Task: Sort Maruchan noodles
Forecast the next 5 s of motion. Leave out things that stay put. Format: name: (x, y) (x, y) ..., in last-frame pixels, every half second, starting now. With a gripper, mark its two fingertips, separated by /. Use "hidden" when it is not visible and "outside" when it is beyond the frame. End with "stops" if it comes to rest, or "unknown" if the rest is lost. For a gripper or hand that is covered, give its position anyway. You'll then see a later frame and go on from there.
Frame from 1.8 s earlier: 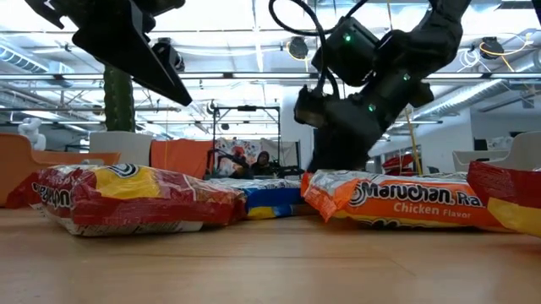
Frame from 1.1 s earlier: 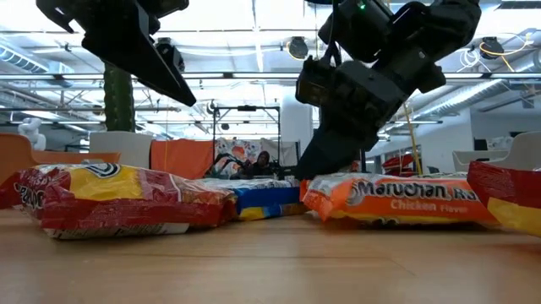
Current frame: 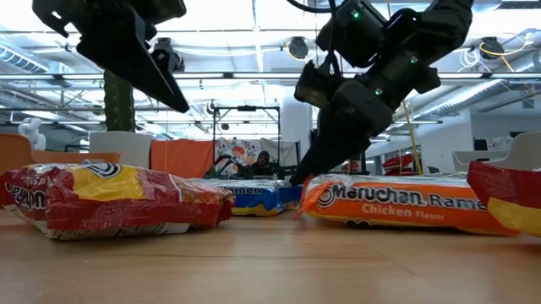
blue ramen packet: (234, 198) (225, 197) (213, 172) (229, 138) (238, 91) (240, 80) (231, 40) (234, 14) (229, 1) (237, 10) (242, 40)
orange chicken ramen packet: (407, 203) (397, 198) stops
robot's left gripper: (187, 110)/(169, 99) (182, 109)/(161, 97) (179, 111)/(159, 98) (169, 103)/(141, 88) (194, 58)/(169, 24) outside outside outside outside (246, 6)/outside (241, 16)/outside
robot's right gripper: (298, 178)/(296, 181) (280, 210)/(277, 208) (259, 165)/(259, 165) (262, 99)/(262, 99) (271, 50)/(271, 50) (272, 44)/(272, 44) (265, 6)/(265, 6) outside outside outside outside

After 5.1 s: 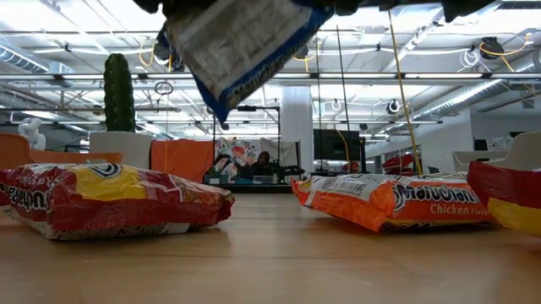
blue ramen packet: (243, 46) (227, 78) (199, 90) (171, 103) (127, 113) (78, 119) (44, 129) (41, 149) hidden hidden hidden
robot's left gripper: (240, 29)/(233, 14) (224, 64)/(217, 56) (192, 83)/(183, 82) (175, 96)/(170, 102) (137, 104)/(137, 110) (74, 106)/(77, 114) (48, 116)/(52, 124) (35, 133)/(41, 146) (61, 148)/(66, 155) (75, 149)/(78, 152) (112, 151)/(112, 152)
robot's right gripper: outside (255, 5)/(255, 7) (259, 3)/(259, 6) (261, 37)/(262, 38) (262, 46)/(263, 48) (263, 51)/(264, 52) (261, 40)/(262, 41) (260, 28)/(261, 29) (261, 31)/(262, 33) (260, 35)/(262, 37) (259, 29)/(260, 31)

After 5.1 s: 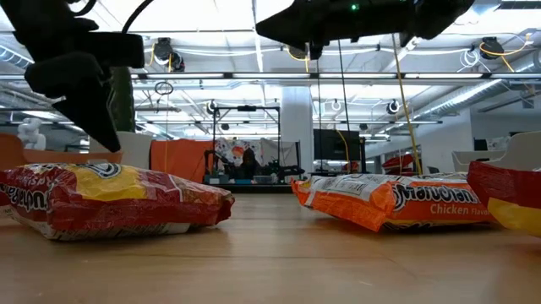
red and yellow ramen packet: (424, 191) (424, 191) (424, 191) (424, 191) (424, 191) (424, 191) (385, 180) (321, 161) (279, 135) (281, 129) (281, 130)
robot's left gripper: (120, 149)/(119, 151) (140, 144)/(139, 145) (145, 142)/(143, 142) (140, 143)/(138, 143) (140, 143)/(138, 143) (152, 142)/(150, 141) (150, 143)/(148, 142) (174, 130)/(175, 129) (204, 98)/(208, 93) (240, 75)/(255, 66) (260, 112)/(277, 107)
robot's right gripper: (259, 26)/(260, 29) (280, 87)/(282, 88) (310, 134)/(311, 134) (360, 164)/(363, 165) (363, 169)/(375, 172) (372, 188)/(382, 190) (366, 186)/(367, 186) (290, 134)/(290, 134) (268, 83)/(268, 83) (274, 80)/(274, 80) (273, 80)/(273, 80)

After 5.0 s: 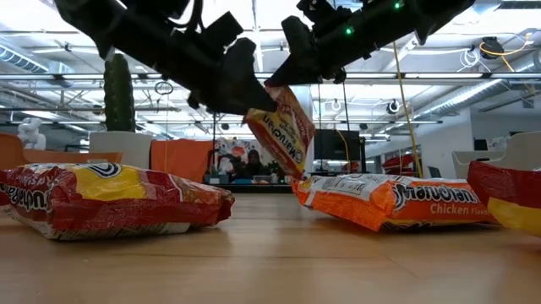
red and yellow ramen packet: (281, 130) (277, 133) (281, 134) (260, 108) (157, 27) hidden hidden hidden hidden hidden hidden
robot's left gripper: (260, 112)/(277, 107) (273, 123)/(290, 116) (279, 120)/(286, 116) (259, 94)/(265, 87) (161, 19)/outside outside outside outside outside outside outside
robot's right gripper: (273, 80)/(273, 80) (274, 83)/(274, 83) (273, 85)/(273, 85) (276, 48)/(282, 52) outside/(312, 10) outside/(320, 3) outside/(320, 3) outside outside outside outside

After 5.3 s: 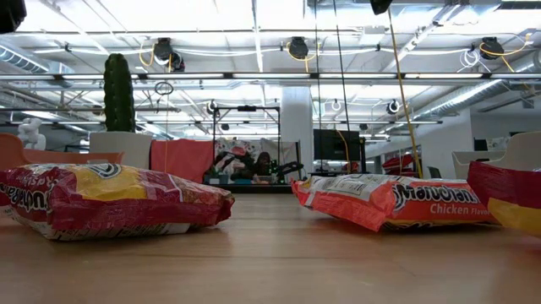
robot's left gripper: outside outside outside outside (78, 92)/(66, 87) (147, 72)/(150, 68) (168, 99)/(173, 92) (173, 104)/(174, 99) stops
robot's right gripper: outside outside outside outside (314, 43)/(320, 48) (291, 74)/(297, 78) (340, 143)/(344, 138) (368, 172)/(373, 161) (359, 191)/(363, 180) (350, 190)/(353, 183) (347, 169)/(347, 168)

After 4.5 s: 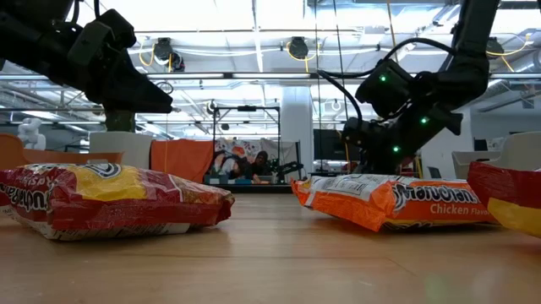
orange ramen packet: hidden hidden (337, 165) (325, 151) (320, 141) (324, 135) (324, 137) (322, 140) (322, 139) stops
robot's left gripper: (173, 108)/(172, 101) (172, 108)/(172, 100) (179, 95)/(179, 85) (208, 87)/(208, 82) (260, 95)/(266, 94) (303, 123)/(316, 120) (306, 133)/(311, 133) (304, 135)/(309, 136) (301, 141)/(306, 142) stops
robot's right gripper: (350, 190)/(353, 183) (347, 169)/(347, 168) (339, 126)/(339, 126) (326, 108)/(326, 108) (323, 84)/(323, 84) (327, 76)/(327, 76) (330, 80)/(330, 80) (335, 91)/(334, 94) (349, 101)/(347, 108) (336, 114)/(332, 122) (330, 141)/(327, 142)

